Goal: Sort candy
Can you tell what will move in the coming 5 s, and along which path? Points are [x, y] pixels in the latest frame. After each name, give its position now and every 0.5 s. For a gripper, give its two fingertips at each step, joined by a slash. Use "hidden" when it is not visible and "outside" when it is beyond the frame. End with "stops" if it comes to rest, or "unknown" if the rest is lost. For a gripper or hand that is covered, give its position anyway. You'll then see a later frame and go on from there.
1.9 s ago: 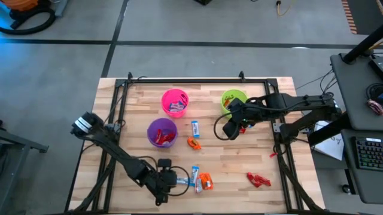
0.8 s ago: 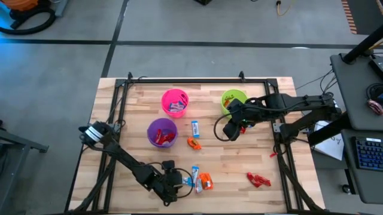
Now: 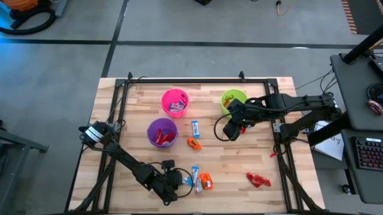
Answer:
blue and white candy bar: [184, 181] [180, 180] [180, 180] [177, 158] [173, 119] [173, 97] [176, 100] [178, 106] stops
robot's left gripper: [181, 179]/[182, 182] [179, 180]/[179, 182] [179, 181]/[179, 181] [179, 177]/[179, 177] [172, 111]/[172, 111] [174, 97]/[174, 97] [174, 97]/[175, 99] [176, 95]/[178, 98] [170, 103]/[170, 106] [168, 105]/[169, 108] [167, 100]/[168, 104]
robot's right gripper: [227, 126]/[230, 122] [227, 126]/[230, 122] [227, 126]/[229, 122] [227, 126]/[229, 122] [226, 125]/[229, 122] [225, 125]/[228, 121] [225, 125]/[229, 121] [231, 126]/[237, 122] [237, 132]/[243, 128] stops

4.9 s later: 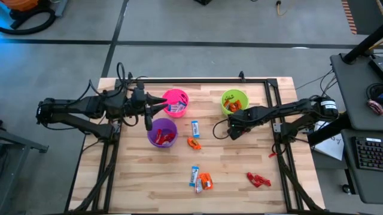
red wrapped candy: [243, 130] hidden hidden hidden hidden [233, 130] hidden [218, 131] [201, 127] [192, 125] [184, 120]
robot's left gripper: [167, 100]/[168, 104] [166, 101]/[167, 104] [166, 100]/[167, 103] [165, 100]/[166, 103] [165, 100]/[166, 103] [165, 100]/[166, 104] [165, 100]/[166, 104] [168, 106]/[169, 109] [188, 117]/[189, 125] [192, 120]/[192, 129] [191, 121]/[191, 121]
robot's right gripper: [237, 131]/[243, 127] [236, 131]/[241, 127] [237, 131]/[239, 129] [236, 131]/[238, 130] [235, 131]/[238, 129] [236, 136]/[241, 132] [236, 135]/[237, 135] [229, 138]/[229, 138] [203, 131]/[203, 130] [194, 128]/[194, 127] [194, 127]/[194, 126]

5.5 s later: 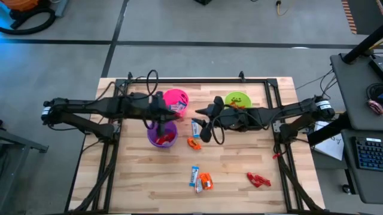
red wrapped candy: [177, 115] [168, 121] [163, 127] [163, 132] [164, 135] stops
blue and white candy bar: [195, 129] [195, 129] [195, 129] [195, 129] [195, 129] [195, 129] hidden hidden hidden [190, 113] [181, 93]
robot's left gripper: [180, 115]/[180, 116] [161, 120]/[162, 121] [166, 124]/[167, 125] [166, 122]/[167, 126] [166, 113]/[167, 117] [147, 88]/[149, 91] [140, 80]/[142, 84] [142, 81]/[144, 84] [142, 81]/[145, 84] [140, 85]/[143, 88] [145, 86]/[147, 91]
robot's right gripper: [192, 118]/[195, 112] [193, 107]/[197, 100] [194, 102]/[199, 96] [199, 107]/[204, 103] [196, 122]/[201, 119] [197, 129]/[202, 126] [193, 129]/[198, 126] [196, 132]/[200, 129] [199, 131]/[199, 130] [194, 118]/[195, 117] [182, 93]/[182, 93]

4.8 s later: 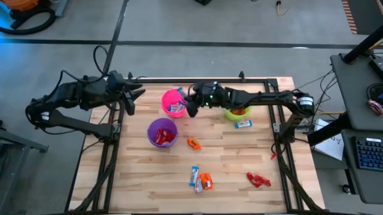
blue and white candy bar: [184, 95] [177, 90] [175, 91] [174, 102] [175, 105] stops
robot's left gripper: [143, 86]/[145, 90] [147, 76]/[149, 79] [144, 64]/[147, 67] [147, 64]/[149, 67] [153, 71]/[155, 74] [155, 87]/[157, 89] [162, 108]/[163, 110] [163, 112]/[164, 115] stops
robot's right gripper: [185, 99]/[186, 98] [178, 91]/[178, 90] [177, 93]/[177, 92] [176, 97]/[179, 93] [185, 98]/[188, 94] [190, 126]/[195, 121] [198, 142]/[203, 136] [194, 144]/[199, 139] [195, 147]/[200, 142] [196, 148]/[200, 144] [199, 147]/[199, 146]

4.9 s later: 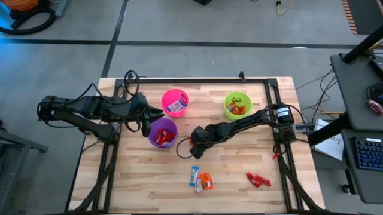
orange wrapped candy: [194, 143] [198, 128] [232, 95] [239, 98] [237, 108] [237, 108] [236, 109] [234, 108] stops
robot's left gripper: [163, 112]/[164, 115] [163, 111]/[164, 114] [161, 98]/[162, 100] [159, 76]/[161, 78] [163, 77]/[166, 79] [170, 96]/[172, 97] [166, 142]/[168, 143] [168, 176]/[170, 177] [183, 182]/[185, 184] [191, 179]/[193, 181] [192, 176]/[195, 178]
robot's right gripper: [198, 147]/[199, 146] [201, 133]/[201, 133] [233, 101]/[233, 101] [244, 102]/[244, 102] [240, 101]/[244, 99] [233, 94]/[238, 91] [229, 97]/[234, 93] [229, 115]/[232, 112] [233, 136]/[235, 133] stops

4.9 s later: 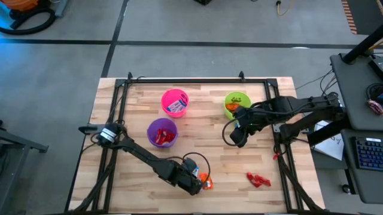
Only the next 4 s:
robot's left gripper: [192, 177]/[194, 179] [195, 171]/[198, 173] [191, 168]/[196, 172] [193, 170]/[198, 174] [192, 170]/[194, 172] [193, 171]/[193, 171] [188, 170]/[188, 170] [185, 173]/[190, 178] [184, 173]/[189, 178]

